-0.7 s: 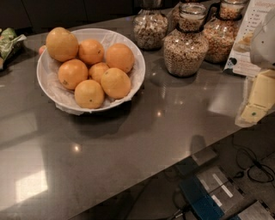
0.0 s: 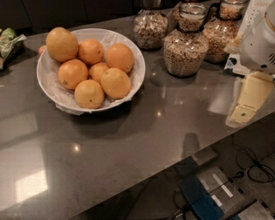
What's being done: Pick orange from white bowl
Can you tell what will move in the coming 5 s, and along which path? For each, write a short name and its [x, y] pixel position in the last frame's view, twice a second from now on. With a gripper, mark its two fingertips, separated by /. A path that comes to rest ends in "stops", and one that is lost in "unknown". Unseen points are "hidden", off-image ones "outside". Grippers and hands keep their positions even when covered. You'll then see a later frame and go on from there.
robot gripper with yellow fingers: [234, 124]/[226, 50] [206, 113]/[200, 43] [188, 107]/[186, 39] [169, 103]/[171, 37] [141, 96]/[144, 35] [126, 94]/[130, 33] [108, 86]/[115, 24] [92, 78]/[103, 17] [89, 77]/[101, 17] [82, 75]/[96, 15] [74, 72]/[90, 14]

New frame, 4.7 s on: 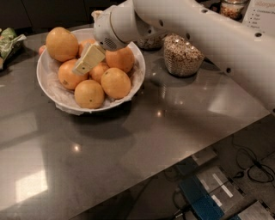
robot gripper with yellow fingers: [77, 73]/[93, 15] [73, 71]/[88, 14] [69, 70]/[84, 13] [65, 68]/[80, 11] [61, 66]/[76, 11] [58, 66]/[72, 12] [55, 68]/[69, 17] [53, 67]/[63, 22] [53, 62]/[62, 24] [54, 58]/[62, 24] [53, 58]/[62, 24]

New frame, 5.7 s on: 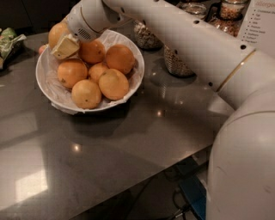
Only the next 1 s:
large orange: [64, 40] [70, 34] [75, 31]
robot gripper with yellow fingers: [55, 55]/[64, 21] [62, 51]/[69, 15] [69, 51]/[73, 12]

